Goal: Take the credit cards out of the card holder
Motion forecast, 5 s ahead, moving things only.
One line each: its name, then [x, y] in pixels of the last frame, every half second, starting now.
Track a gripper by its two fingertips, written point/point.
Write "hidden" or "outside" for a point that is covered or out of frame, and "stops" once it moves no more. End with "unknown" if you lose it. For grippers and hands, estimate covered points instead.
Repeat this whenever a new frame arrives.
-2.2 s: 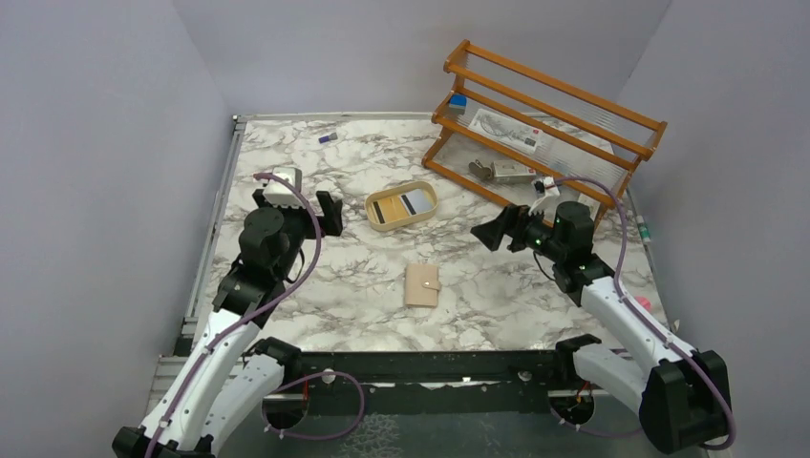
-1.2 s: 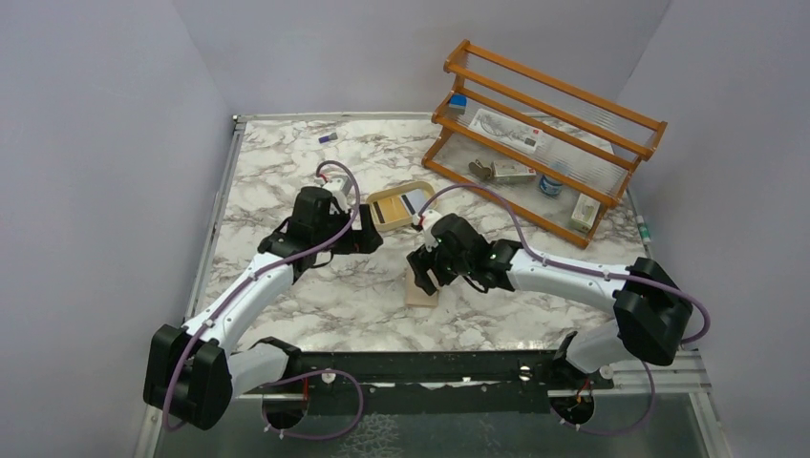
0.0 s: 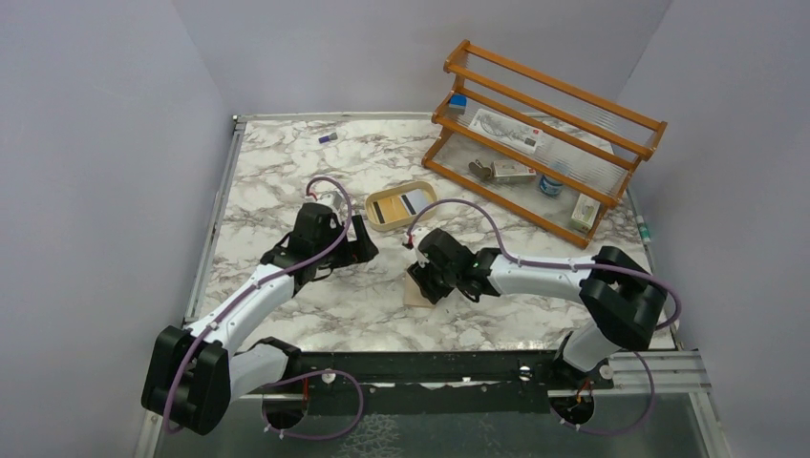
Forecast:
beige card holder: [420, 286] [413, 282] [410, 282] [407, 283] [408, 277] [410, 273] [402, 269] [398, 259] stops
robot's left gripper: [347, 256]/[378, 250] [352, 265]/[381, 258] [375, 266]/[402, 261] [384, 267]/[405, 261] [405, 263]/[406, 263] [407, 259]/[407, 259] [395, 258]/[395, 258] [394, 243]/[394, 243] stops
robot's right gripper: [423, 292]/[434, 280] [418, 281]/[422, 278] [415, 277]/[415, 277] [416, 279]/[416, 279] [415, 276]/[415, 276] [430, 270]/[430, 270] [428, 270]/[442, 254] [418, 266]/[434, 257] [415, 267]/[420, 263] [417, 261]/[420, 260] [423, 259]/[432, 254]

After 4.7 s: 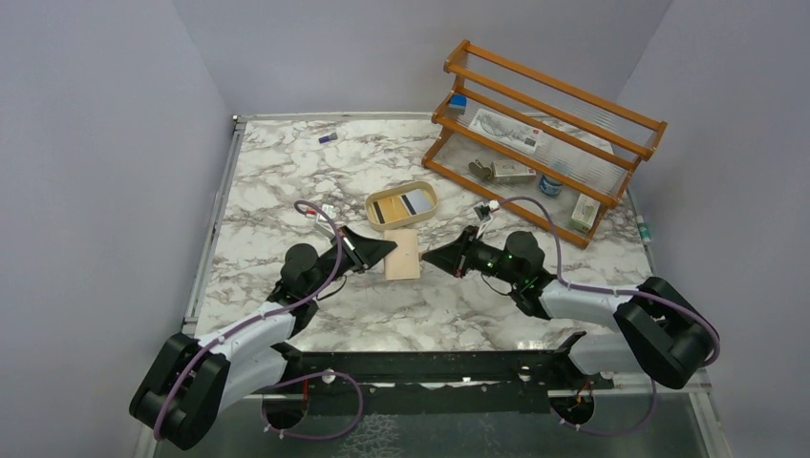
beige card holder: [401, 254] [401, 254] [401, 254] [400, 253] [400, 253] [402, 253] [421, 259] [435, 249] [438, 242] [443, 245] [453, 250]
robot's left gripper: [396, 243]/[396, 243] [396, 244]/[396, 244] [395, 242]/[395, 242] [394, 242]/[394, 242] [394, 242]/[394, 242] [390, 248]/[401, 244] [390, 262]/[405, 256] [394, 269]/[411, 265] [403, 261]/[420, 264] [418, 255]/[434, 258] [433, 239]/[451, 245]
robot's right gripper: [424, 255]/[424, 255] [422, 260]/[435, 252] [424, 260]/[439, 257] [420, 256]/[429, 254] [417, 256]/[419, 255] [421, 245]/[421, 245] [434, 258]/[434, 258] [438, 237]/[438, 237] [444, 221]/[444, 221] [474, 242]/[474, 242] [496, 247]/[496, 247]

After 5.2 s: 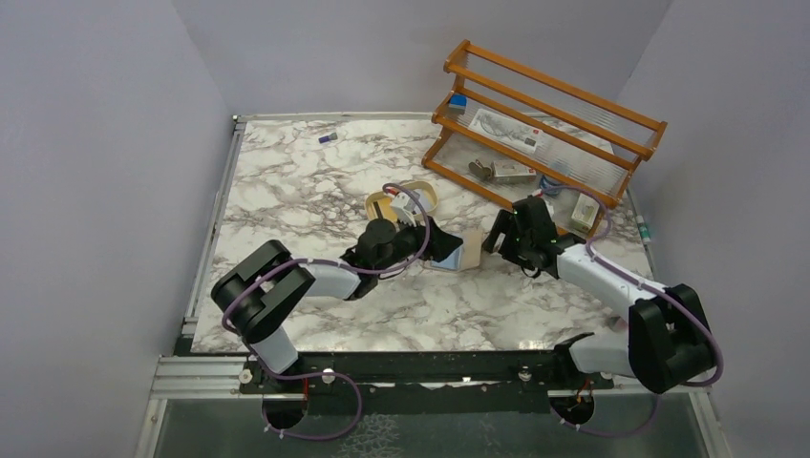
beige card holder: [457, 252] [454, 251] [461, 251] [462, 253] [460, 252] [450, 257] [438, 264] [432, 263] [434, 265] [436, 263] [435, 258]
robot's left gripper: [444, 234]/[462, 240] [458, 240]/[475, 243] [467, 250]/[483, 252] [468, 248]/[485, 249] [463, 245]/[480, 246] [455, 253]/[468, 250] [441, 261]/[452, 257] [434, 267]/[447, 262] [440, 264]/[449, 257] [437, 268]/[445, 261] [430, 269]/[440, 262]
robot's right gripper: [484, 245]/[512, 258] [475, 253]/[497, 263] [476, 261]/[483, 264] [474, 266]/[479, 269] [476, 267]/[476, 267] [471, 268]/[471, 268] [459, 281]/[459, 281] [454, 274]/[454, 274] [452, 277]/[452, 277] [452, 277]/[452, 277] [461, 270]/[461, 270]

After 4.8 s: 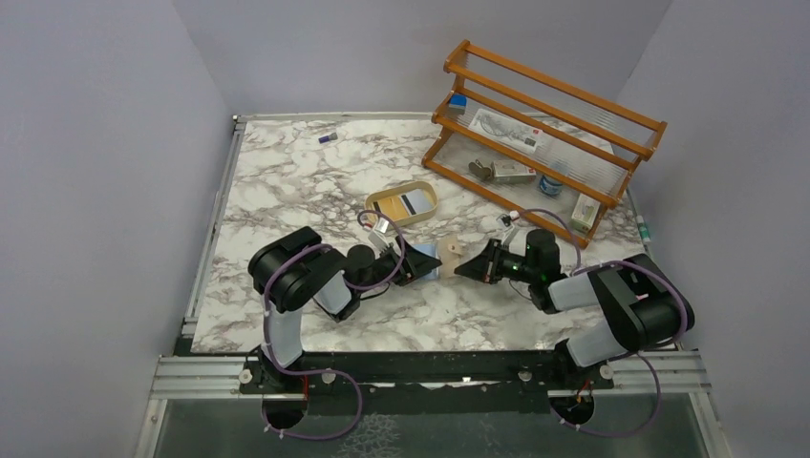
robot's left gripper: [431, 268]/[440, 262] [427, 270]/[437, 263] [430, 263]/[441, 256] [422, 257]/[434, 248] [426, 251]/[439, 242] [427, 251]/[441, 242] [424, 254]/[439, 247] [427, 258]/[441, 249] [434, 260]/[446, 251] [435, 268]/[446, 257] [440, 279]/[449, 268]
robot's right gripper: [456, 270]/[456, 270] [458, 270]/[458, 270] [451, 267]/[451, 267] [451, 268]/[451, 268] [451, 271]/[451, 271] [448, 269]/[448, 269] [448, 273]/[448, 273] [452, 278]/[452, 278] [452, 280]/[452, 280] stops

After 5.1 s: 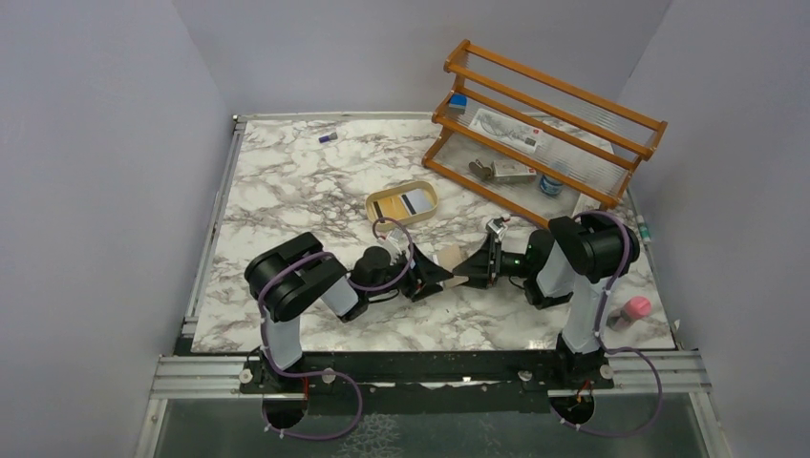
robot's right gripper: [453, 272]/[453, 281] [453, 263]/[459, 267] [455, 255]/[463, 259] [454, 255]/[461, 259] [451, 254]/[460, 260] [450, 249]/[462, 256] [444, 259]/[453, 269] [447, 252]/[454, 261] [449, 254]/[453, 259] [448, 247]/[450, 250] [447, 249]/[447, 249]

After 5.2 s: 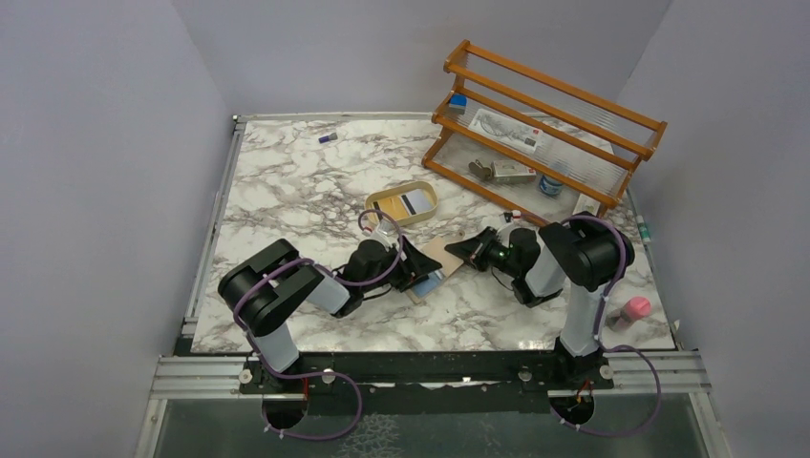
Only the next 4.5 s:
robot's left gripper: [428, 274]/[439, 264] [421, 264]/[427, 249] [421, 263]/[426, 245] [420, 254]/[429, 236] [426, 256]/[432, 237] [428, 260]/[432, 239] [428, 256]/[431, 237] [427, 254]/[428, 235] [427, 254]/[430, 235] [431, 267]/[436, 247]

